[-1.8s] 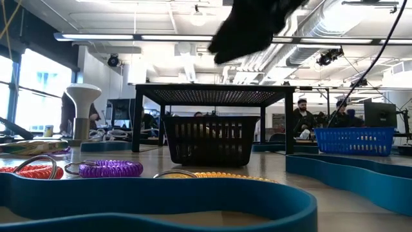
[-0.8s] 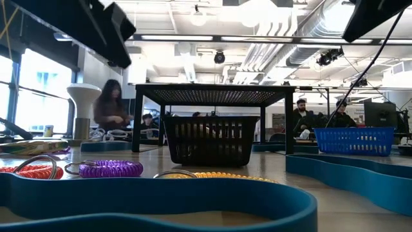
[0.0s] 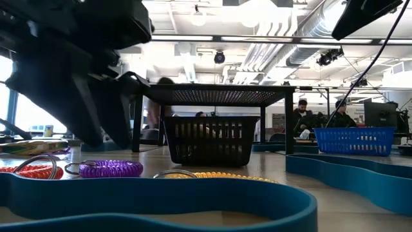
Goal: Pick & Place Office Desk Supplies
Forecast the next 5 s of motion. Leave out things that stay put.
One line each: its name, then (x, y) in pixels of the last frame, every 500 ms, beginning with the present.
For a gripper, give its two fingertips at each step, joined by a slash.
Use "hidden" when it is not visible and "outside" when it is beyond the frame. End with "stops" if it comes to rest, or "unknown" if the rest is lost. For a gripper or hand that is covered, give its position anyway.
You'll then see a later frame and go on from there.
purple coil keychain: (109, 169) (107, 169) (111, 167) (95, 161) hidden (220, 15) (217, 16) (216, 18) (216, 21) (217, 26) (216, 30)
robot's left gripper: (132, 135)/(107, 132) (134, 166)/(116, 171) (124, 171)/(119, 173) (104, 157)/(103, 157) outside outside outside (212, 2)/(212, 1) (212, 2)/(212, 2) (212, 2)/(212, 1) (212, 3)/outside
robot's right gripper: (365, 9)/(337, 35) (365, 6)/(337, 33) (365, 6)/(337, 33) (364, 6)/(336, 33) outside/(335, 29) (289, 1)/(285, 26) (238, 36)/(245, 55) (235, 27)/(239, 53) (219, 24)/(220, 52) (215, 42)/(215, 44) (218, 45)/(218, 47)

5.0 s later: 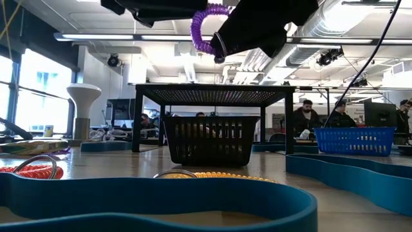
purple coil keychain: (216, 30) (289, 73) (360, 79) (362, 82) (351, 112) (344, 130) hidden hidden hidden hidden hidden
robot's left gripper: (212, 3)/outside outside (204, 20)/(201, 6) (211, 34)/(207, 21) (215, 36)/(213, 23) (215, 36)/(213, 23) (197, 52)/(193, 41) (125, 67)/(125, 55) (71, 106)/(80, 107) (63, 108)/(58, 110) (59, 127)/(44, 133)
robot's right gripper: (218, 45)/(218, 47) (278, 99)/(278, 100) (364, 87)/(365, 86) (364, 89)/(365, 89) (363, 118)/(364, 118) (331, 118)/(343, 116) (293, 54)/(300, 63) outside outside outside outside

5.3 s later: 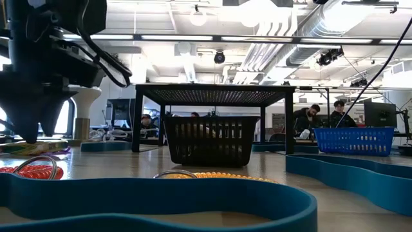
yellow crayon box: (33, 147) (33, 147) (33, 147) (33, 147) (33, 147) (33, 147) (33, 147) (33, 146) (48, 115) (80, 42) hidden
robot's left gripper: (54, 128)/(38, 134) (58, 127)/(43, 133) (65, 120)/(36, 133) (65, 120)/(37, 133) (70, 133)/(50, 147) (65, 136)/(43, 150) (62, 138)/(42, 150) (60, 140)/(48, 148) (75, 124)/(65, 129) (119, 35)/(106, 21) outside

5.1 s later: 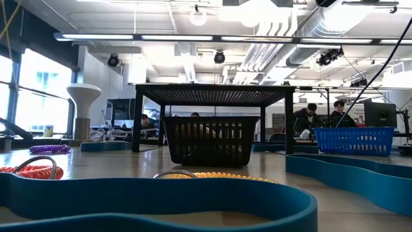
yellow crayon box: hidden hidden hidden hidden hidden hidden hidden hidden (234, 12) (224, 34) (225, 39)
robot's right gripper: outside outside outside outside outside outside outside outside (238, 14)/(236, 20) (235, 44)/(235, 48) (236, 46)/(237, 48)

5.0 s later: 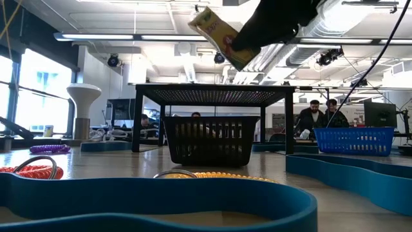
yellow crayon box: (225, 39) (228, 65) (224, 54) (222, 39) (229, 67) (228, 77) (232, 82) (233, 85) (231, 85) (227, 99) (222, 117)
robot's right gripper: (236, 46)/(237, 48) (241, 78)/(243, 80) (233, 52)/(233, 56) (231, 24)/(232, 28) (242, 69)/(243, 71) (241, 77)/(242, 79) (244, 82)/(245, 83) (246, 86)/(247, 88) (246, 86)/(247, 87) (238, 97)/(240, 99) (233, 105)/(235, 107)

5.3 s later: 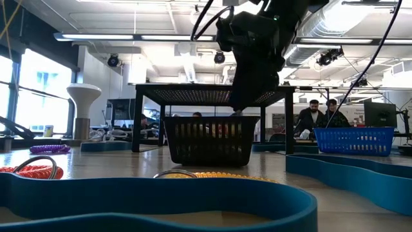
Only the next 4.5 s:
robot's left gripper: outside outside outside outside outside (74, 14)/outside outside outside outside outside
robot's right gripper: (233, 104)/(237, 109) (213, 45)/(216, 62) outside/(195, 22) outside outside outside outside (272, 4)/(277, 18) (275, 4)/(278, 19) (282, 2)/(282, 21)

